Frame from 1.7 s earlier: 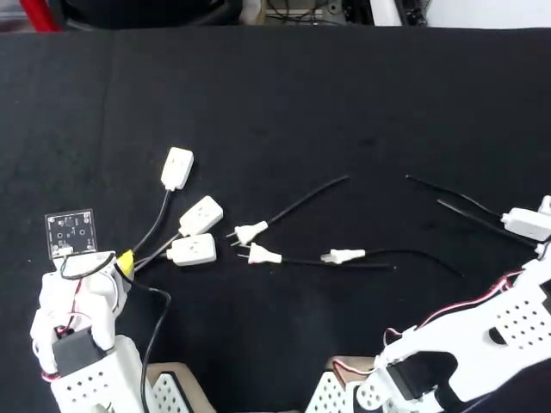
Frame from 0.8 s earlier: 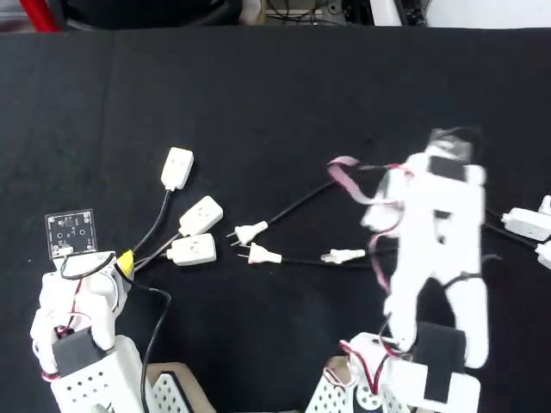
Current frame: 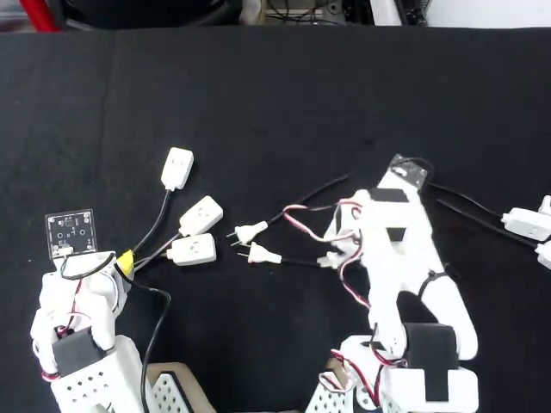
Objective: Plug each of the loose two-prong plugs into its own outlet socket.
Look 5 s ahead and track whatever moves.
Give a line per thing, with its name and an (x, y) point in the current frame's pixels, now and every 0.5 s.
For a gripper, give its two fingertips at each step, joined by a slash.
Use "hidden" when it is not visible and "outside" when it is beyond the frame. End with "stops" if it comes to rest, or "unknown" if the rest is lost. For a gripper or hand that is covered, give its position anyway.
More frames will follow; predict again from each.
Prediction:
white two-prong plug: (339, 258) (339, 255) (332, 243) (271, 213) (221, 226) (216, 232) (218, 234) (216, 234) (212, 244) stops
left gripper: (132, 252)/(121, 256) (132, 252)/(121, 256) (139, 253)/(128, 256) (170, 255)/(160, 255) (202, 256)/(189, 248) (206, 246)/(193, 241) (204, 240)/(192, 238) (212, 258)/(200, 244) (201, 235)/(189, 237) (198, 235)/(186, 238) (195, 235)/(183, 238)
right gripper: (343, 262)/(348, 246) (339, 257)/(346, 246) (330, 243)/(341, 238) (267, 215)/(278, 211) (214, 224)/(227, 218) (208, 231)/(221, 224) (211, 234)/(224, 226) (208, 234)/(222, 226) (206, 245)/(216, 235) (206, 247)/(217, 237) (207, 249)/(218, 240)

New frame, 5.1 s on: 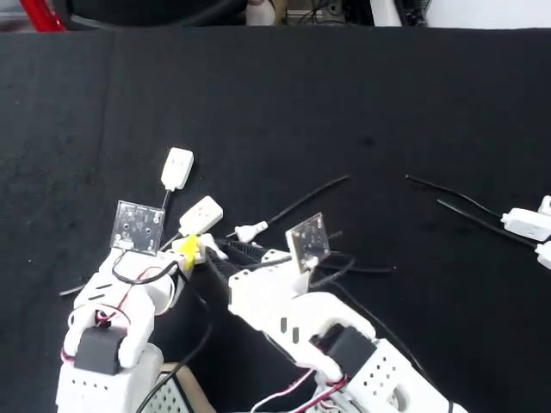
white two-prong plug: (211, 246) (232, 231) (214, 247) (243, 250) hidden hidden hidden hidden hidden hidden hidden
left gripper: (195, 235)/(182, 238) (195, 239)/(183, 240) (221, 240)/(207, 237) (175, 254)/(164, 251) (139, 276)/(129, 271) (134, 274)/(125, 267) (130, 269)/(121, 261) (126, 264)/(116, 254) (139, 265)/(129, 248) (179, 274)/(169, 244) (193, 269)/(182, 239)
right gripper: (207, 250)/(218, 240) (228, 231)/(238, 223) (211, 250)/(223, 242) (254, 260)/(265, 250) (276, 270)/(285, 261) (279, 261)/(289, 253) (293, 243)/(303, 235) (308, 225)/(317, 216) (321, 212)/(331, 203) (335, 206)/(344, 198) (335, 206)/(344, 198)

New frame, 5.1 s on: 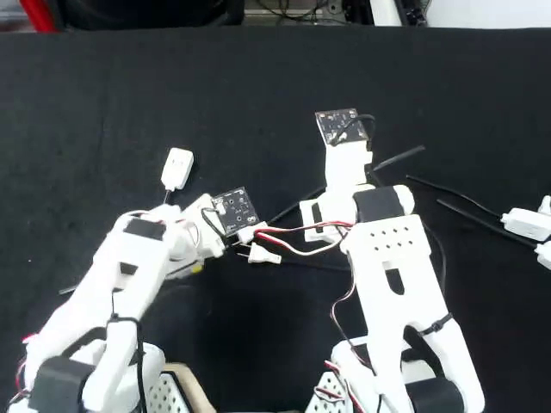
white outlet socket: (199, 214) (196, 212) (192, 209) (189, 206) stops
left gripper: (196, 268)/(185, 238) (185, 267)/(181, 242) (183, 269)/(179, 247) (188, 274)/(179, 253) (189, 324)/(179, 303) (204, 330)/(187, 294) (191, 313)/(174, 281) (177, 296)/(162, 268) (156, 290)/(143, 270) (135, 284)/(124, 271) (118, 279)/(108, 272)
right gripper: (335, 206)/(344, 198) (335, 206)/(344, 198) (335, 206)/(344, 198) (335, 206)/(344, 198) (335, 206)/(344, 198) (335, 207)/(344, 199) (321, 213)/(331, 205) (307, 219)/(317, 211) (270, 226)/(279, 218) (232, 233)/(242, 224) (201, 239)/(211, 230)

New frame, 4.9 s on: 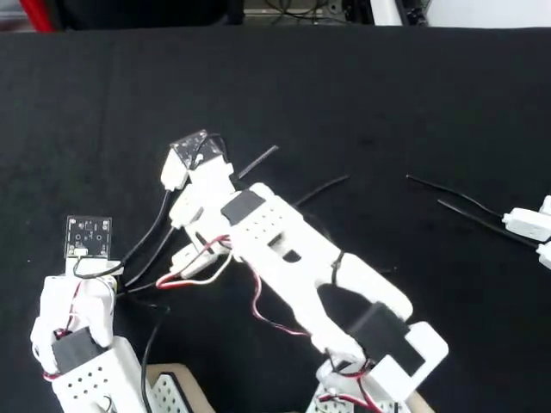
white two-prong plug: hidden hidden hidden hidden hidden (197, 255) (249, 259) (339, 265) hidden hidden hidden
white outlet socket: (192, 259) (187, 261) (185, 263) (184, 264) (184, 264) (191, 270) (245, 280) (328, 287) (450, 283) (507, 284) (530, 286)
right gripper: (202, 238)/(212, 230) (198, 241)/(207, 232) (193, 246)/(202, 238) (187, 254)/(196, 245) (189, 251)/(199, 243) (194, 256)/(203, 248) (244, 260)/(254, 252) (335, 265)/(346, 258) (462, 269)/(472, 262) (519, 275)/(528, 263) (496, 269)/(506, 256)

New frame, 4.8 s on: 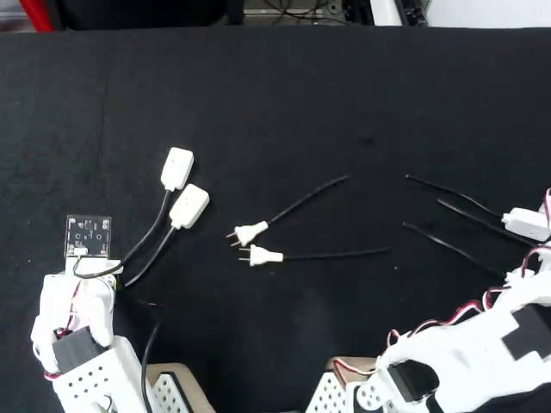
white two-prong plug: (249, 232) (249, 232) (249, 232) (249, 232) (249, 232) (249, 232) (249, 227) (250, 224) (255, 224) (262, 225) (269, 226)
white two-prong plug: (263, 256) (263, 256) (263, 256) (263, 256) (263, 256) (263, 256) (263, 256) (263, 256) (266, 257) (270, 260) (275, 262)
right gripper: (542, 279)/(549, 263) (428, 255)/(440, 245) (314, 231)/(330, 227) (255, 227)/(273, 228) (242, 231)/(260, 236) (243, 227)/(259, 234) (245, 222)/(258, 230) (245, 218)/(257, 227) (250, 219)/(262, 225) (256, 221)/(269, 223) (262, 223)/(276, 221)

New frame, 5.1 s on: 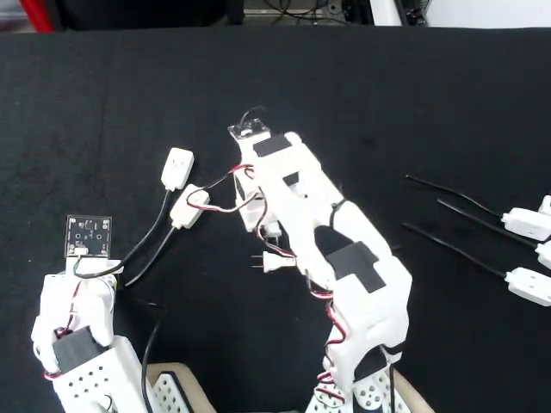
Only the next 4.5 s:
white two-prong plug: (270, 226) (273, 228) (276, 230) (279, 231) (281, 233) (284, 235) (283, 238) (278, 244) (287, 250) (284, 254)
right gripper: (263, 223)/(277, 221) (266, 225)/(280, 223) (269, 226)/(283, 224) (272, 228)/(286, 225) (274, 229)/(288, 227) (277, 231)/(290, 228) (276, 234)/(290, 231) (271, 239)/(285, 237) (280, 246)/(293, 241) (278, 249)/(291, 244)

